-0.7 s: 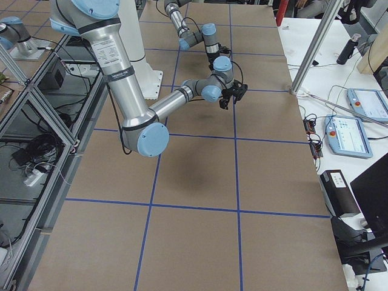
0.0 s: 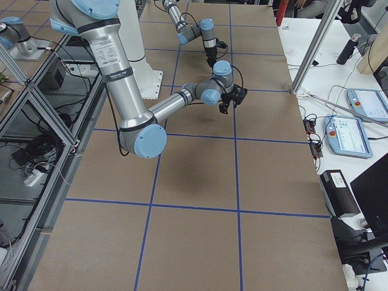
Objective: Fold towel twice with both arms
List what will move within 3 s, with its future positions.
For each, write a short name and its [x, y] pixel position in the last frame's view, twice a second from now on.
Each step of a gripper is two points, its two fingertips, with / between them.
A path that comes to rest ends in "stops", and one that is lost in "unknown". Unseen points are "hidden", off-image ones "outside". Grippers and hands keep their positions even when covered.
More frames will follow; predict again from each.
robot's left gripper: [215, 73]/[215, 73] [219, 57]/[219, 57] [215, 33]/[220, 34] [211, 11]/[210, 17] [206, 4]/[203, 9] [206, 2]/[204, 6] outside/[207, 4]
robot's right gripper: [234, 101]/[226, 113] [238, 101]/[230, 113] [235, 114]/[229, 128] [224, 144]/[222, 161] [212, 166]/[215, 185] [218, 163]/[221, 183] [217, 165]/[220, 184]

